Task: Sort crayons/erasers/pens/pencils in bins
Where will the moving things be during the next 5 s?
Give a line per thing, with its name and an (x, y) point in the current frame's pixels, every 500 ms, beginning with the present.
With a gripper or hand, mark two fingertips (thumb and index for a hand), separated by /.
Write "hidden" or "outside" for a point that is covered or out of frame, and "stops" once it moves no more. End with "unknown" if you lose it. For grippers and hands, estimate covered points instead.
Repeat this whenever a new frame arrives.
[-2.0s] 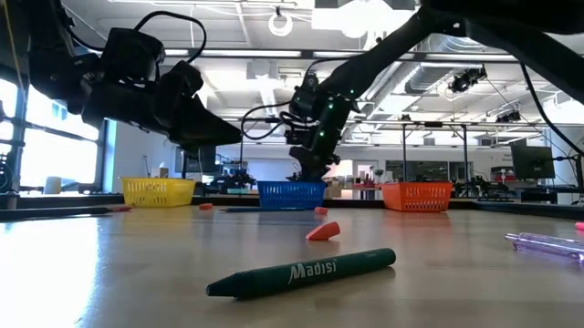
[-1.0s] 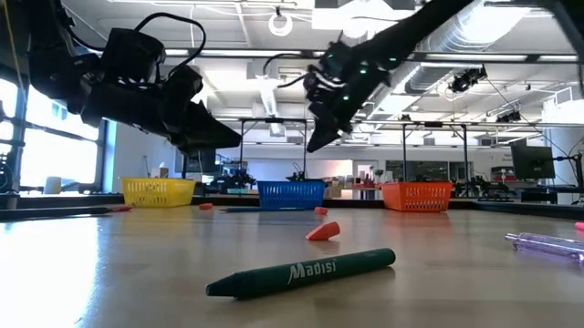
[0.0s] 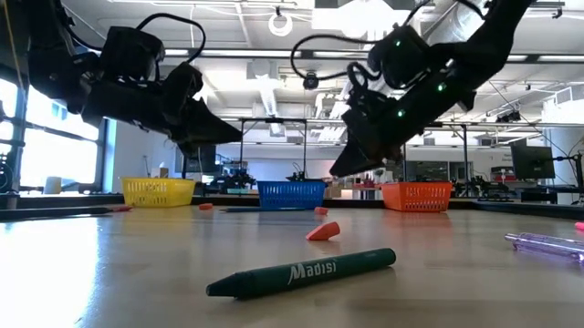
red cap eraser: (321, 210) (322, 210) (323, 210) (321, 210) (313, 202) (334, 209) (351, 217) (351, 217) (333, 198) (311, 174) (288, 150)
robot's left gripper: (243, 137)/(243, 136) (242, 138)/(242, 137) (241, 141)/(242, 139) (241, 141)/(242, 140) (240, 143)/(241, 142) (241, 147)/(241, 144) (253, 172)/(252, 167) (254, 172)/(254, 168) (254, 172)/(254, 168) (263, 162)/(260, 160) (280, 136)/(277, 143)
robot's right gripper: (331, 175)/(337, 177) (323, 204)/(331, 205) (323, 211)/(329, 211) (326, 211)/(326, 211) (318, 204)/(318, 205) (301, 173)/(302, 173) (338, 202)/(339, 202) (354, 206)/(352, 206) (354, 221)/(353, 221) (331, 196)/(331, 196) (290, 151)/(290, 151)

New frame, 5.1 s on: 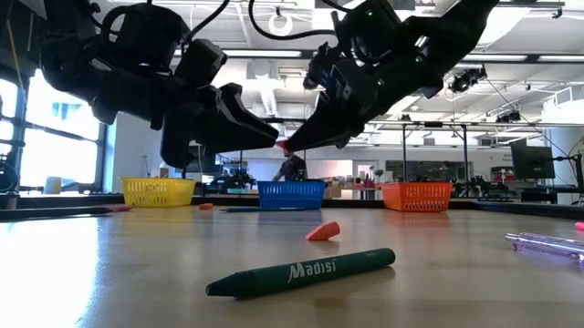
red cap eraser: (284, 145) (279, 136) (275, 128) (275, 124) (270, 123) (240, 120) (203, 108) hidden hidden hidden hidden
robot's left gripper: (279, 136)/(277, 143) (278, 137)/(278, 139) (277, 127)/(275, 135) (278, 122)/(277, 128) (277, 125)/(277, 126) (264, 135)/(264, 135) (199, 104)/(199, 104) outside outside outside outside
robot's right gripper: (288, 148)/(288, 148) (281, 135)/(281, 135) (282, 133)/(282, 133) (279, 127)/(279, 127) (280, 120)/(279, 128) (327, 102)/(323, 107) (330, 96)/(330, 97) (329, 93)/(329, 93) (328, 85)/(328, 85) stops

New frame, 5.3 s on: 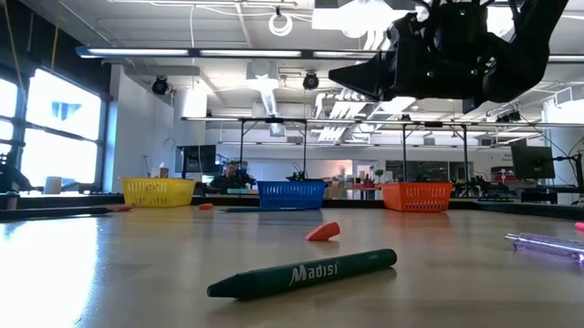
robot's left gripper: outside (3, 37)/(0, 36) (205, 29)/(204, 29) (228, 73)/(228, 73) (226, 75)/(226, 75) (223, 60)/(223, 60) (221, 61)/(220, 60) (216, 73)/(216, 73) (211, 72)/(211, 72) (206, 68)/(206, 68) (206, 68)/(206, 68)
robot's right gripper: (329, 76)/(329, 76) (329, 78)/(329, 78) (328, 82)/(328, 82) (328, 93)/(328, 93) (302, 99)/(302, 99) (343, 90)/(343, 90) (415, 71)/(415, 71) (475, 130)/(476, 130) (521, 147)/(527, 148) (571, 230)/outside (569, 264)/outside

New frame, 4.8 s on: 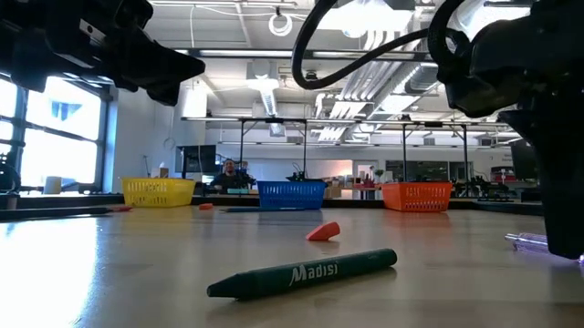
translucent purple pen: (549, 245) (552, 245) (532, 242) (504, 185) (465, 137) (416, 132) (418, 163) hidden hidden hidden hidden
robot's left gripper: (206, 68)/(206, 68) (205, 72)/(205, 72) (203, 83)/(203, 83) (203, 84)/(203, 84) (202, 87)/(202, 86) (201, 89)/(201, 89) (207, 93)/(207, 93) (210, 97)/(210, 97) (210, 97)/(210, 97) (222, 95)/(222, 95) (225, 100)/(225, 100)
robot's right gripper: (564, 262)/(582, 261) (557, 265)/(567, 260) (536, 259)/(537, 259) (484, 185)/(485, 186) (385, 138)/(386, 139) (390, 137)/(391, 136) (398, 161)/(400, 160) (398, 185)/(400, 185) (406, 192)/(409, 191) (393, 158)/(400, 156) (379, 154)/(379, 155)

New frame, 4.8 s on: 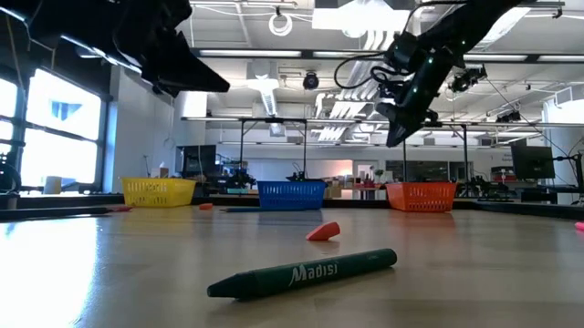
red crayon: (120, 209) (120, 209) (120, 209) (120, 209) (120, 209) (120, 209) (126, 209) (133, 210) (148, 203) (224, 154) (290, 130)
robot's left gripper: (231, 88)/(231, 88) (213, 117)/(213, 117) (160, 137)/(161, 136) (135, 177)/(143, 178) (124, 196)/(131, 198) (118, 208)/(124, 209) (137, 211)/(137, 211) (150, 211)/(148, 212) (160, 206)/(160, 206) (239, 143)/(239, 143) (296, 111)/(296, 111)
robot's right gripper: (389, 146)/(391, 146) (365, 148)/(365, 148) (349, 126)/(349, 126) (347, 122)/(347, 122) (349, 127)/(349, 127) (347, 125)/(347, 125) stops

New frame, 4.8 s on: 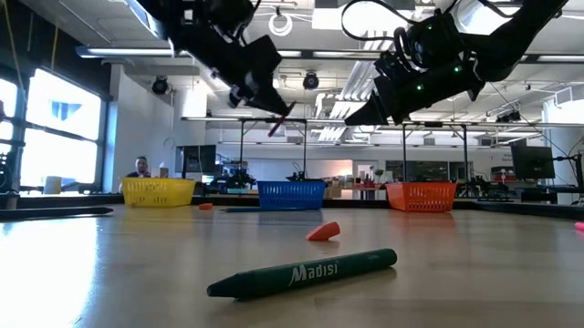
red crayon: (282, 119) (303, 146) (306, 175) hidden hidden hidden hidden hidden hidden hidden hidden
hand on the left: outside outside (53, 103)/(68, 126) (61, 89)/(66, 118) outside outside outside outside outside outside outside
robot's left gripper: (286, 111)/(286, 111) (305, 137)/(305, 137) (305, 169)/(305, 169) (304, 169)/(306, 170) (297, 145)/(299, 146) (303, 148)/(303, 148) (291, 118)/(292, 118) (253, 107)/(253, 107) (184, 117)/(184, 117) (119, 147)/(116, 144) (74, 185)/(77, 188)
robot's right gripper: (346, 123)/(346, 123) (345, 122)/(345, 122) (345, 122)/(345, 122) (345, 122)/(345, 122) (345, 124)/(345, 124) (344, 123)/(344, 123) (342, 116)/(342, 116) (337, 96)/(337, 96) (333, 94)/(333, 94) (340, 65)/(340, 65) (342, 62)/(342, 62)

